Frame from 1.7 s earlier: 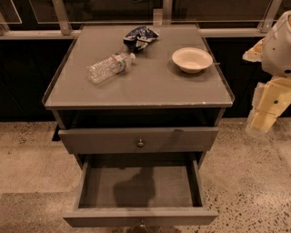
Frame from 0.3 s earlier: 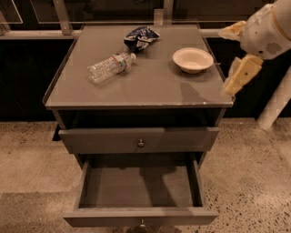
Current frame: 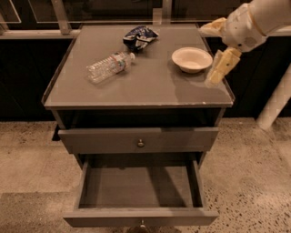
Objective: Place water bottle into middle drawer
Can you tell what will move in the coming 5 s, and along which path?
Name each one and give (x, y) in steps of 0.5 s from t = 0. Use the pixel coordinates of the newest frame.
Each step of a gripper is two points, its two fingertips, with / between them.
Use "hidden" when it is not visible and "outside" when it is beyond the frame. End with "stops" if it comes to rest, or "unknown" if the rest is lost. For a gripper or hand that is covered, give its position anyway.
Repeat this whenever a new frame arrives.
robot gripper: (199, 30)/(209, 85) (187, 22)/(195, 76) (174, 22)/(184, 74) (158, 25)/(171, 75) (135, 29)/(152, 76) (116, 37)/(134, 81) (105, 41)/(123, 84) (102, 43)/(120, 85) (97, 47)/(116, 88) (97, 56)/(109, 83) (97, 59)/(105, 80)

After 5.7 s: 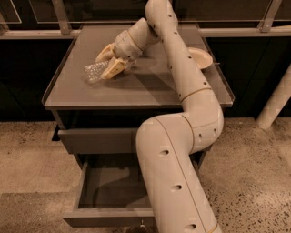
clear plastic water bottle: (109, 69) (109, 70) (111, 75) (119, 70) (130, 48) (134, 41) (135, 36) (132, 28) (116, 21) (114, 24) (119, 52)
robot gripper: (96, 61)/(102, 78) (95, 62)/(102, 79) (97, 66)/(104, 83) (106, 59)/(112, 77) (118, 35)/(121, 57) (122, 25)/(123, 49) (123, 19)/(123, 45) (120, 8)/(118, 36) (108, 0)/(100, 25) (107, 0)/(97, 27) (114, 27)/(101, 55)

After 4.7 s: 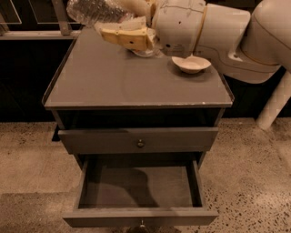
clear plastic water bottle: (113, 25) (122, 66) (131, 106) (139, 134) (137, 139) (140, 145) (142, 151) (142, 161) (142, 173) (142, 182) (141, 183)
robot gripper: (107, 0)/(95, 27) (117, 41)/(104, 68) (128, 82)/(113, 110) (134, 112)/(122, 137) (131, 118)/(120, 142) (133, 125)/(123, 146) (136, 132)/(126, 150) (135, 144)/(125, 159) (136, 157)/(126, 171) (136, 167)/(127, 179) (135, 169)/(126, 181)

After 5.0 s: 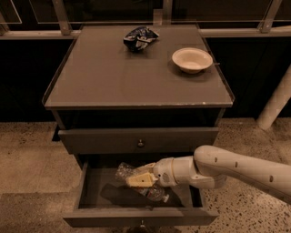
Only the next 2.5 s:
clear plastic water bottle: (141, 183) (145, 186) (148, 188) stops
robot gripper: (135, 169)/(126, 181) (140, 173)/(131, 183) (144, 175)/(135, 184) stops

